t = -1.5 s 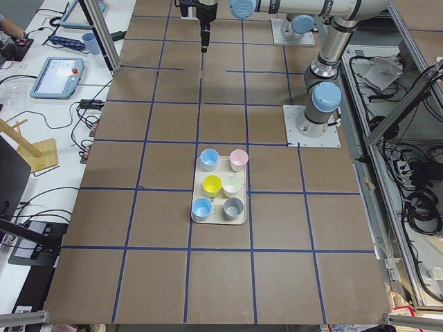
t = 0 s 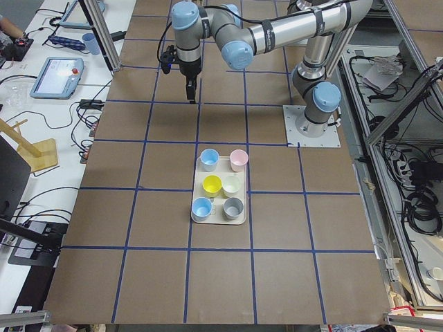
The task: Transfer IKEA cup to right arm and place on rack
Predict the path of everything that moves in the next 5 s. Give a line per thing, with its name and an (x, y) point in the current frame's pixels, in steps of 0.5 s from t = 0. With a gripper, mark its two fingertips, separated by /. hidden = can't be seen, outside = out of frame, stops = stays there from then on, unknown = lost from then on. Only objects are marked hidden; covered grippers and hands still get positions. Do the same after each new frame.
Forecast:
yellow cup: (212, 186) (212, 186) (212, 186) (212, 186) (212, 186) (212, 185) (212, 184) (211, 182) (208, 170) (211, 116) (214, 63)
robot's left gripper: (193, 105)/(195, 89) (191, 141)/(200, 124) (195, 176)/(206, 159) (200, 189)/(211, 174) (204, 190)/(212, 178) (204, 193)/(212, 182) (206, 191)/(211, 185) (207, 188)/(208, 188) (202, 177)/(203, 176) (212, 128)/(212, 128) (217, 75)/(217, 75)

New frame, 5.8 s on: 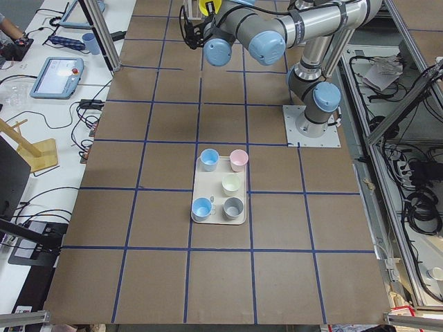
robot's left gripper: (212, 13)/(212, 13) outside outside outside outside outside outside outside (218, 0)/outside (220, 6)/outside (224, 20)/outside

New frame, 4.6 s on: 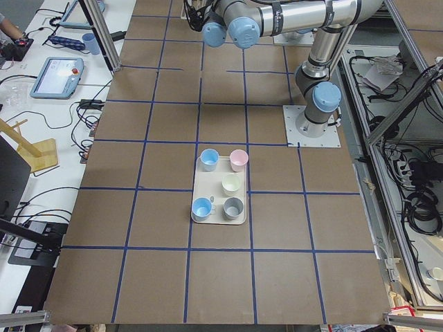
robot's left gripper: (220, 6)/outside (224, 24)/(215, 1) (213, 53)/(208, 35) (203, 57)/(202, 43) (203, 54)/(204, 39) (205, 52)/(205, 38) stops
robot's right gripper: outside outside outside outside/(208, 7) (208, 7)/(212, 6) outside outside outside outside outside outside

